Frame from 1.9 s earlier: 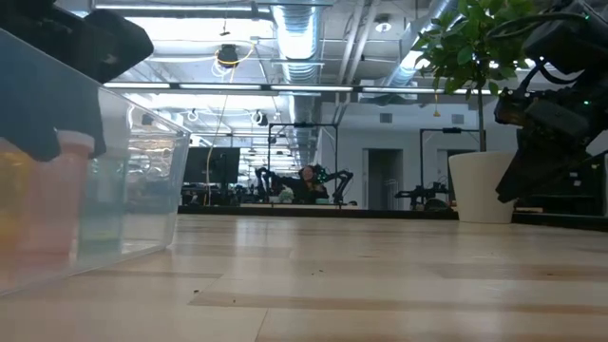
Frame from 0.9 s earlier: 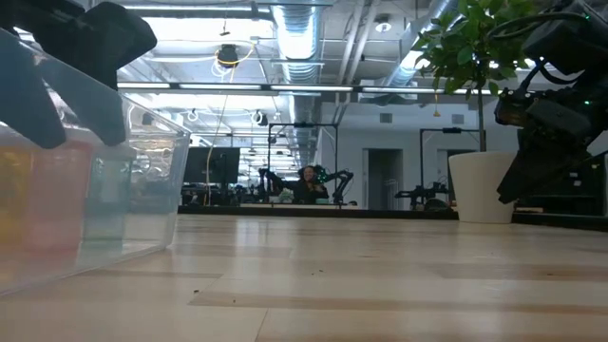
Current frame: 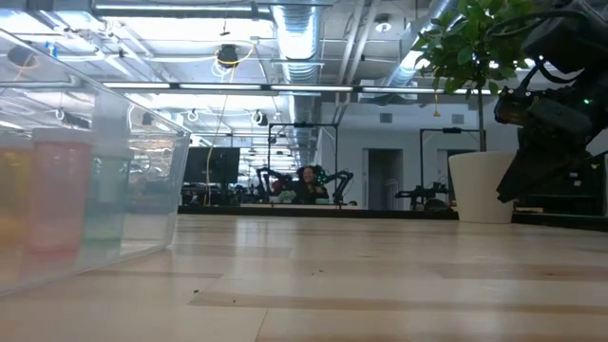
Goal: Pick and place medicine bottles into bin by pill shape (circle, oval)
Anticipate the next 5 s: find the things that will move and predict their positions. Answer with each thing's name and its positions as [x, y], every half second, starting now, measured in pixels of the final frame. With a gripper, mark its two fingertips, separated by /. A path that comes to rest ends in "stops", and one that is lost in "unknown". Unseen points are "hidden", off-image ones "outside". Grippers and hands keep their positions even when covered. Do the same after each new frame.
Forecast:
robot's left gripper: outside outside outside [101, 14]/outside [114, 45]/[78, 15] stops
robot's right gripper: [501, 190]/[502, 197] [457, 75]/[454, 94] [489, 48]/[482, 71] [475, 74]/[467, 98] stops

